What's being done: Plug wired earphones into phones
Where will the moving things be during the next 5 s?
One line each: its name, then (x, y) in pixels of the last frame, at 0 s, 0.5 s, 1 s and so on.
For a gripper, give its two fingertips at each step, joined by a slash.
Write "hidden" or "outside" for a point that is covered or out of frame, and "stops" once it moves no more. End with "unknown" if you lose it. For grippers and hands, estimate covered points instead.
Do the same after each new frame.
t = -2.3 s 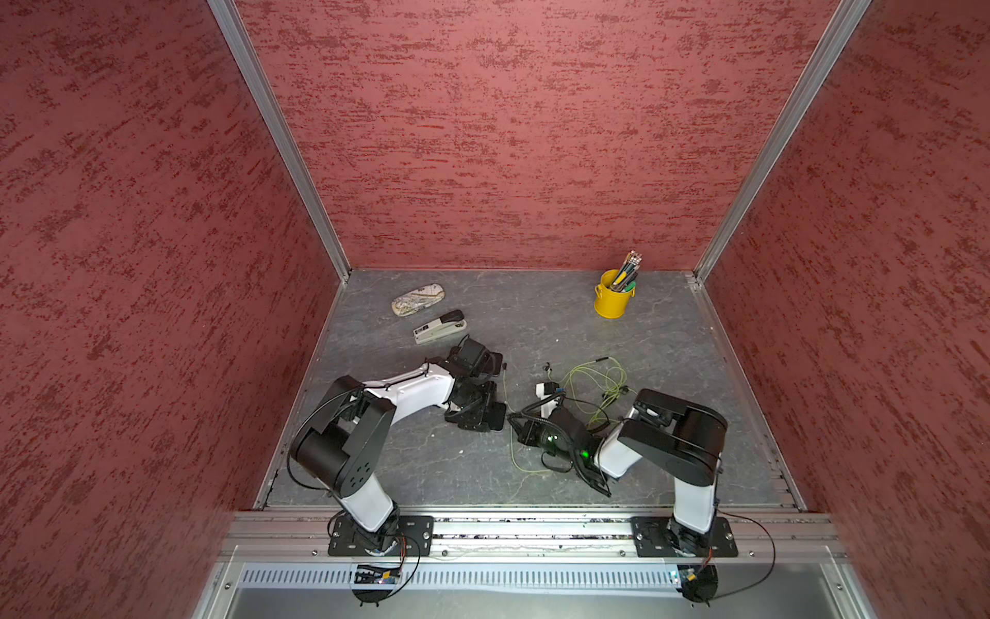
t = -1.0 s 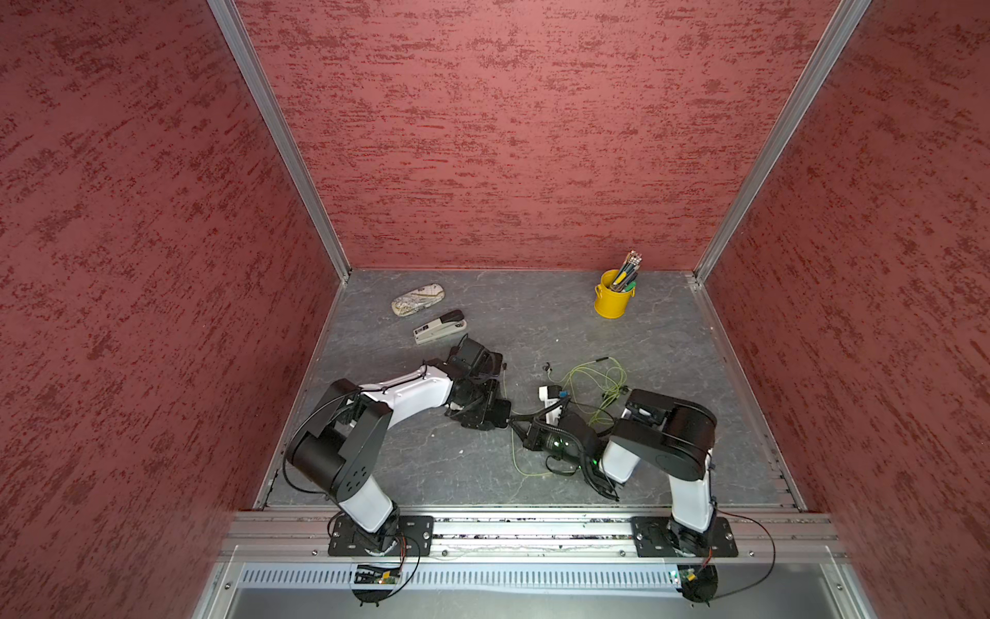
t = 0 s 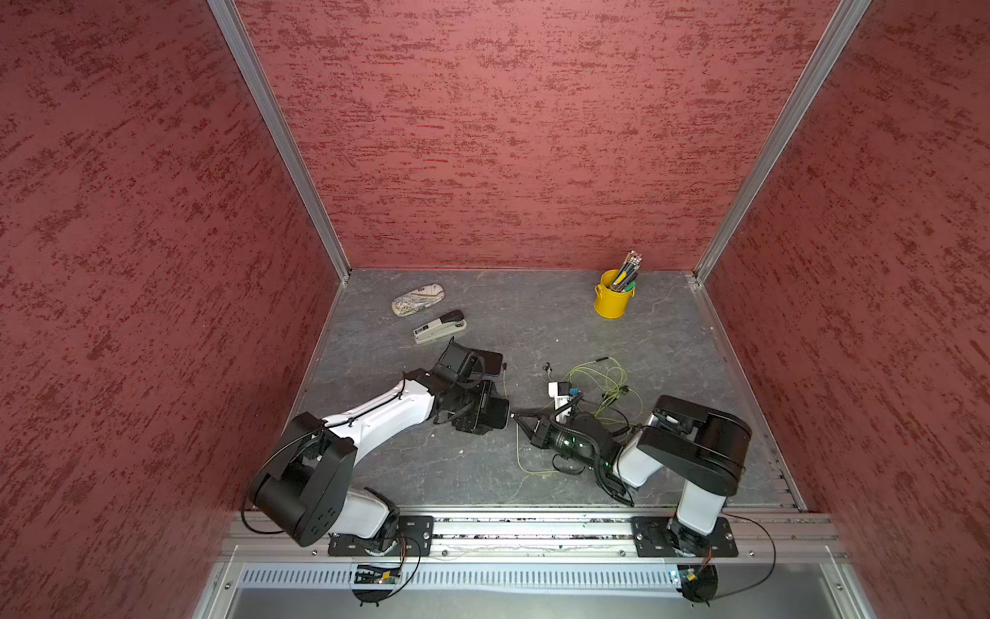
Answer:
robot's right gripper: (516, 415)/(517, 415) (515, 415)/(516, 415) (514, 412)/(515, 413) (512, 412)/(514, 412) (511, 412)/(512, 412) (511, 413)/(512, 413) (510, 414)/(512, 414) (507, 412)/(508, 412) (501, 406)/(503, 406) (497, 407)/(505, 408) (493, 403)/(507, 404)

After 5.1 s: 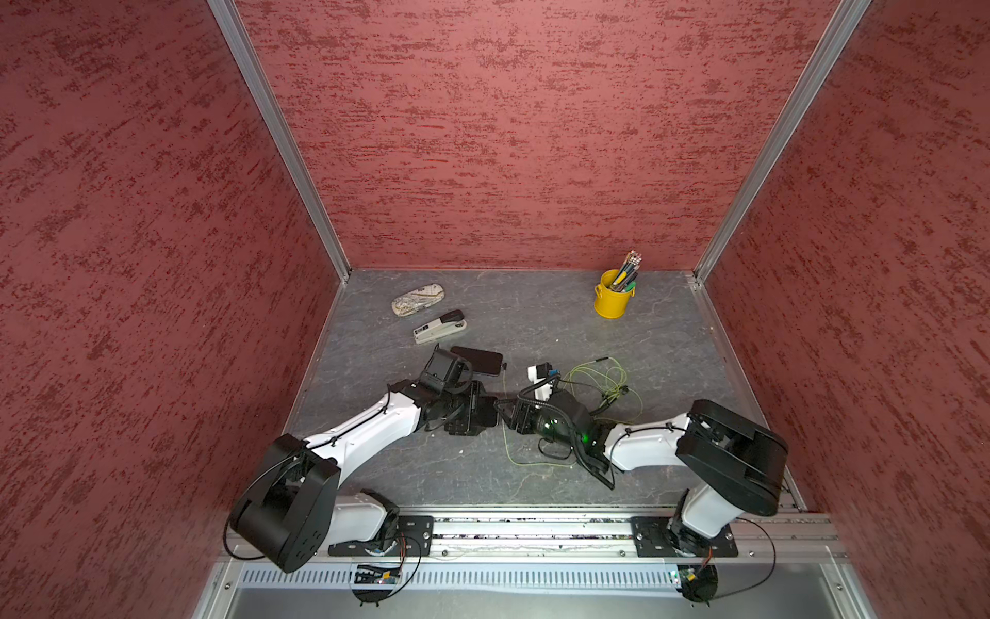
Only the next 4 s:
robot's left gripper: (484, 427)/(487, 397) (484, 427)/(487, 398) (486, 426)/(488, 396) (474, 435)/(474, 406) (469, 439)/(472, 401) (382, 375)/(407, 338) (352, 389)/(388, 368) (365, 362)/(400, 349) (387, 346)/(422, 343)
robot's right gripper: (495, 404)/(507, 405) (500, 405)/(503, 405) (497, 406)/(500, 406) (492, 404)/(509, 406) (520, 380)/(550, 384) (618, 333)/(661, 343) (664, 355)/(706, 370) (656, 345)/(695, 354) (654, 343)/(694, 352)

